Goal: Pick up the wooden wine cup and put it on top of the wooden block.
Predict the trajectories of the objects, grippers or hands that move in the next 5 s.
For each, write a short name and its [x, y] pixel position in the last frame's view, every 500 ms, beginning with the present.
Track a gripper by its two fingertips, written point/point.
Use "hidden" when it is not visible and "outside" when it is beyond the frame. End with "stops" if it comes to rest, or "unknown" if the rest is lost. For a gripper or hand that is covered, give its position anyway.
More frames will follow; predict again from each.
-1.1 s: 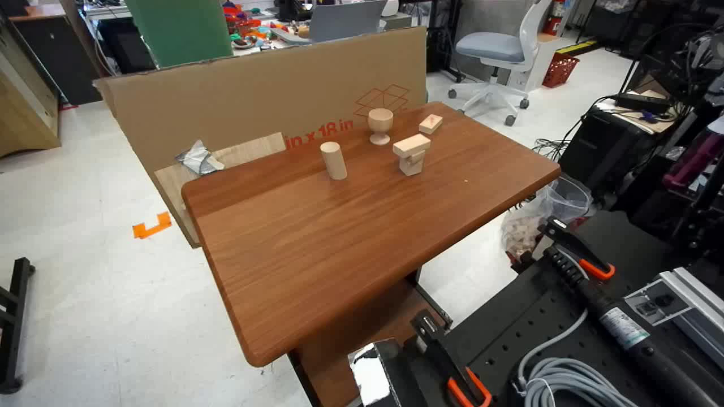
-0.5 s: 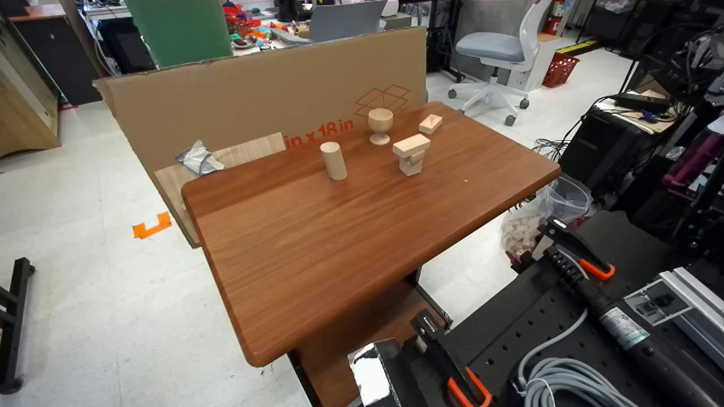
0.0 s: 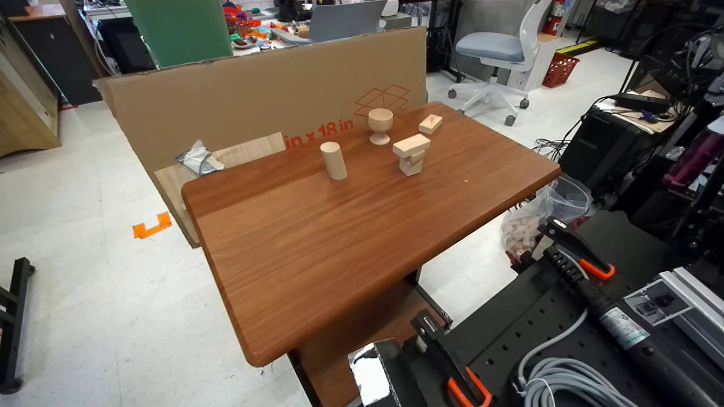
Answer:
wooden wine cup: [380, 124] [380, 124] [380, 124] [380, 124] [380, 124] [380, 124] [380, 124] [380, 124] [380, 124] [382, 124] [382, 99]
gripper: outside outside outside outside [439, 11]/[399, 19] [422, 56]/[384, 63] [411, 84]/[376, 94] [401, 102]/[367, 114] [399, 111]/[366, 124] [394, 123]/[377, 132] [394, 97]/[376, 105]

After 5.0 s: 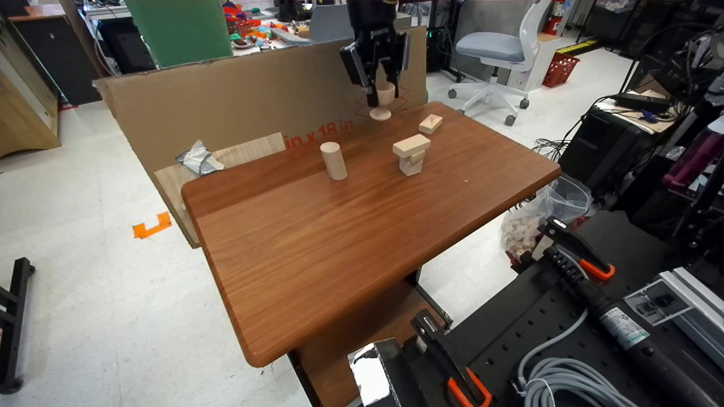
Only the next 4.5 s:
wooden wine cup: [382, 99] [369, 91] [358, 110] [351, 113] [342, 119] [334, 122] [329, 126] stops
gripper: [394, 97]/[376, 105] [382, 89]/[363, 98] [370, 107]/[351, 118] [364, 110]/[345, 122] [355, 116]/[336, 129] [347, 115]/[327, 129] [343, 124]/[323, 138] [345, 113]/[312, 135] [352, 54]/[309, 75] unknown

